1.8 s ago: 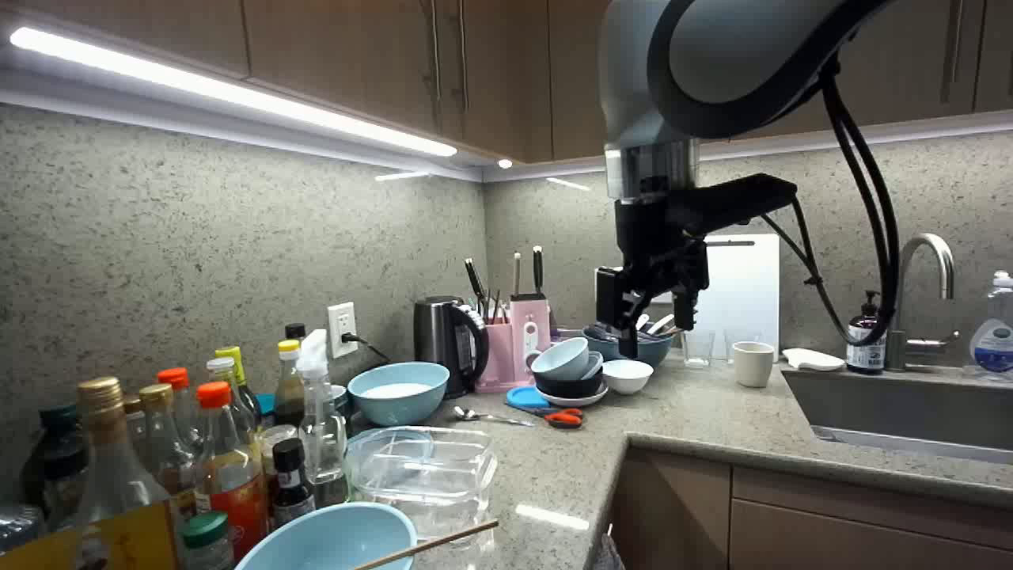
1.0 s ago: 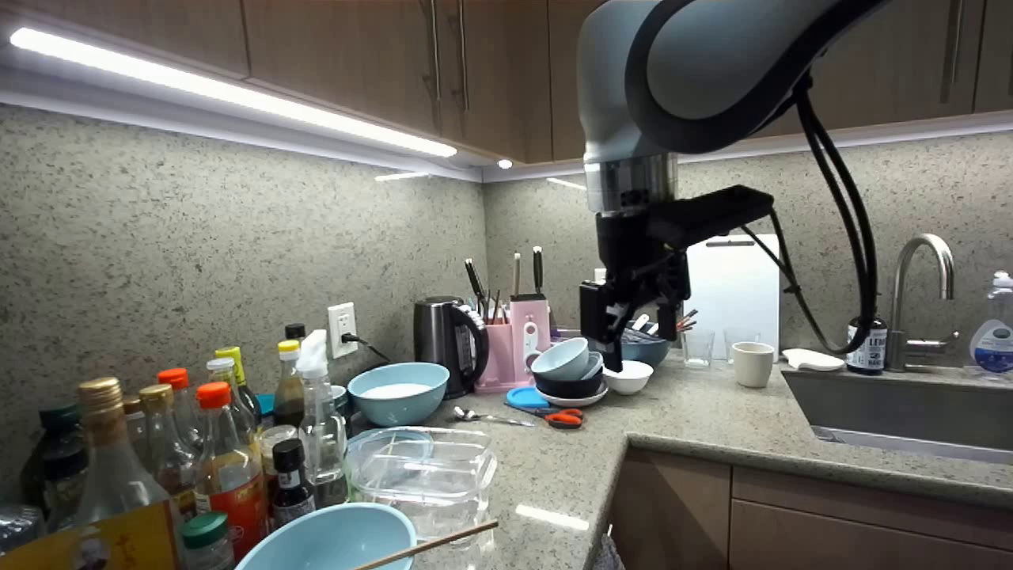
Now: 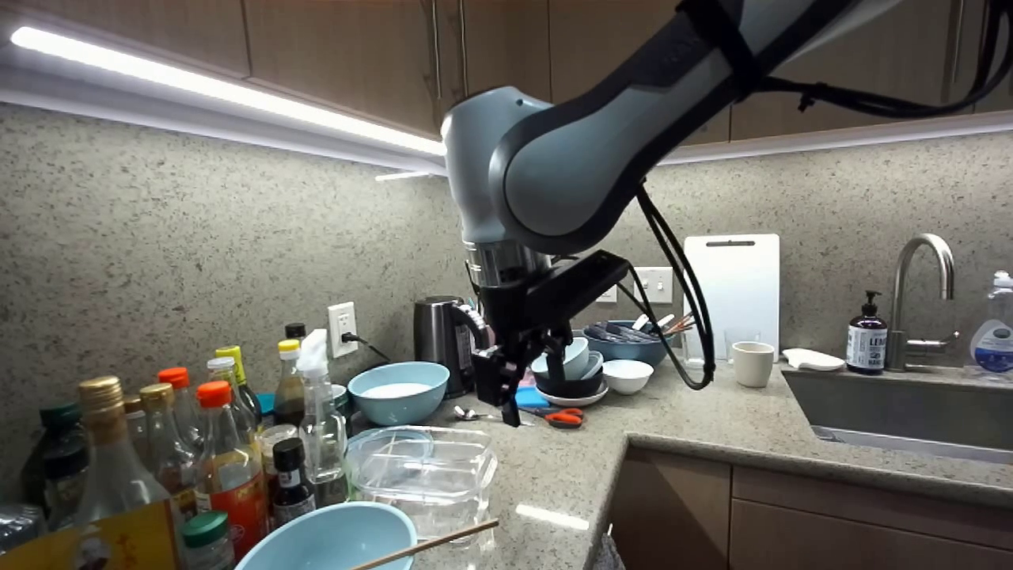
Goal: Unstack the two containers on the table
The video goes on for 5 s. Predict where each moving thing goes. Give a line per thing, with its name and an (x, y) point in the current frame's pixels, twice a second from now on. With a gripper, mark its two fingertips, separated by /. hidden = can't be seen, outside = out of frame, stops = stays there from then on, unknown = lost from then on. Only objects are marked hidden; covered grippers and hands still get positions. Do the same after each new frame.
small clear plastic container: (424, 472) (424, 472) (424, 472) (424, 470) (424, 440) (424, 410) (464, 374) (527, 389) (578, 408) (581, 419) (563, 433)
gripper: (557, 383)/(515, 422) (527, 407)/(492, 449) (460, 452)/(436, 499) (441, 464)/(430, 490) (422, 455)/(420, 460) (422, 434)/(420, 438) (444, 389)/(441, 393) (517, 382)/(513, 384) (555, 414)/(550, 416) (553, 423)/(549, 425) (536, 442)/(532, 444)

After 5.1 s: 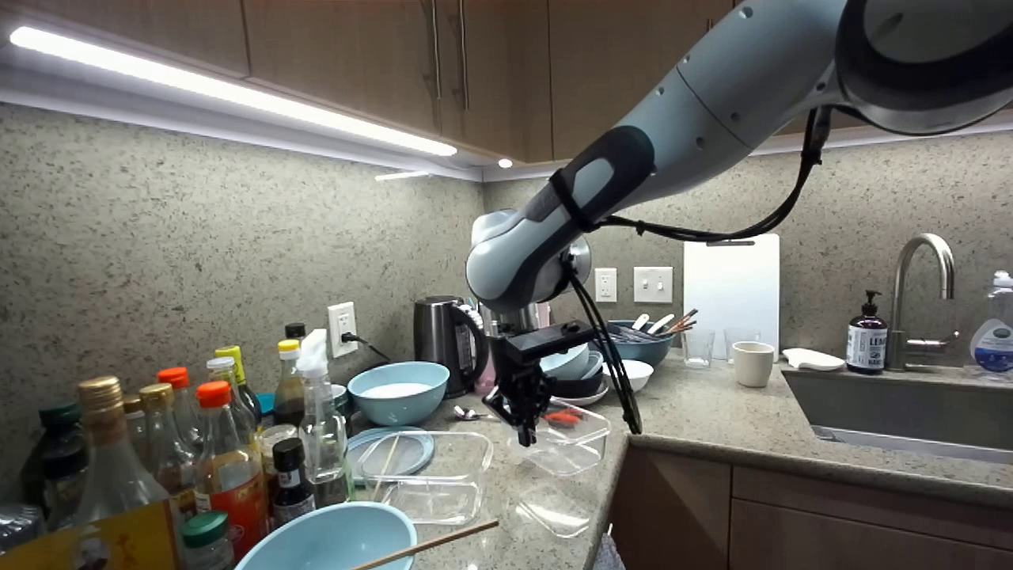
gripper: (532, 443)/(528, 445) (523, 448)/(519, 450) (527, 436)/(505, 447) (516, 396)/(471, 415) (503, 349)/(449, 363) (506, 351)/(452, 365) (504, 360)/(450, 375) (503, 385)/(450, 403) (518, 402)/(471, 424) (535, 422)/(494, 447) (558, 415)/(517, 440)

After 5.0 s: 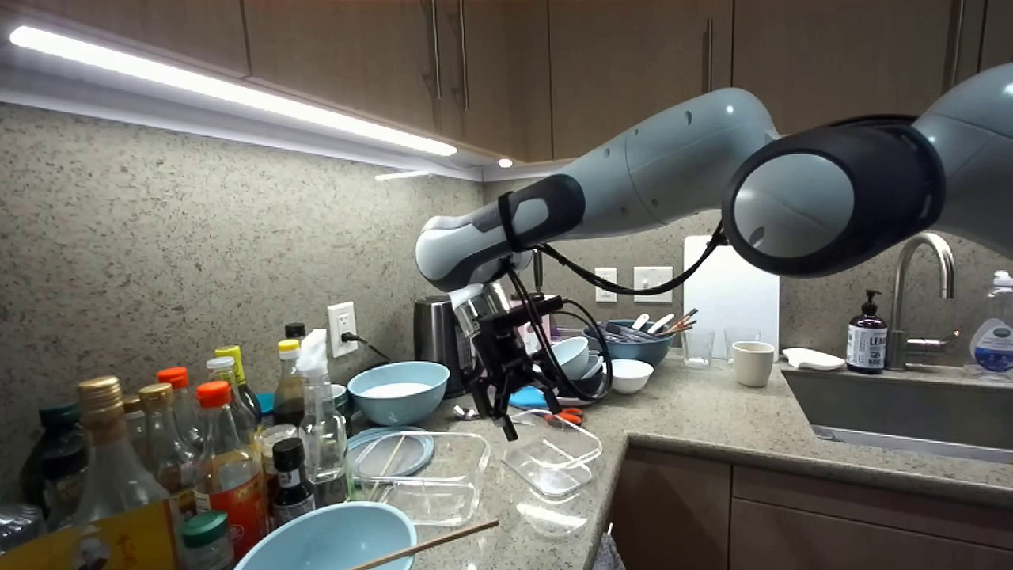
gripper: (558, 415)/(517, 440) (566, 415)/(523, 436) (556, 419)/(514, 439) (559, 444)/(518, 465) (561, 473)/(540, 484) (559, 476)/(557, 477) (568, 469)/(567, 471) (574, 466)/(571, 475) (556, 443)/(545, 468) (512, 396)/(489, 429) (513, 406)/(488, 440)

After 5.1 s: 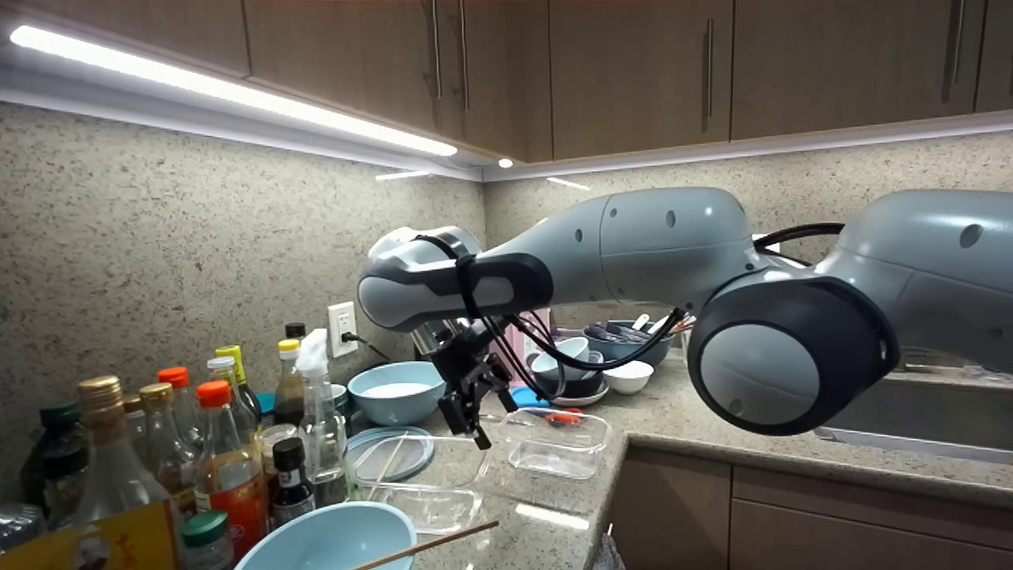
large clear plastic container: (423, 484) (425, 486) (429, 489) (448, 516) (442, 513) (452, 509) (456, 510) (457, 516) (443, 494) (452, 475) (453, 473)
brown wooden chopstick: (424, 546) (424, 546) (424, 546) hidden (465, 567) (451, 560) stops
gripper: (514, 411)/(489, 445) (513, 441)/(491, 474) (510, 460)/(501, 476) (511, 469)/(510, 470) (508, 466)/(506, 468) (527, 453)/(512, 474) (524, 458)/(502, 484) (520, 468)/(514, 475) (517, 456)/(510, 461) (521, 453)/(514, 456) (527, 456)/(505, 462)

